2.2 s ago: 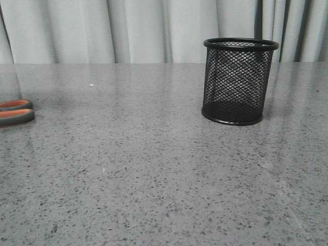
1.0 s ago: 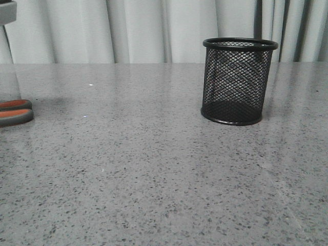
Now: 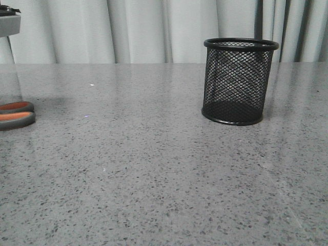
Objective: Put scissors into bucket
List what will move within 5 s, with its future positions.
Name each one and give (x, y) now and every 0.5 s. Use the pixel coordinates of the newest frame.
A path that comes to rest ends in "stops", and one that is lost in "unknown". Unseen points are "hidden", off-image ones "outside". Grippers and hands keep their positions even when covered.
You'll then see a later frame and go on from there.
grey and orange scissors: (16, 116) (23, 72) (27, 46) hidden hidden hidden hidden hidden hidden hidden (237, 37)

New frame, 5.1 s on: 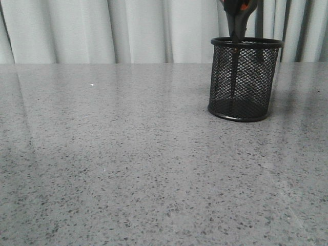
grey and orange scissors: (237, 37) (225, 37) (247, 43) stops

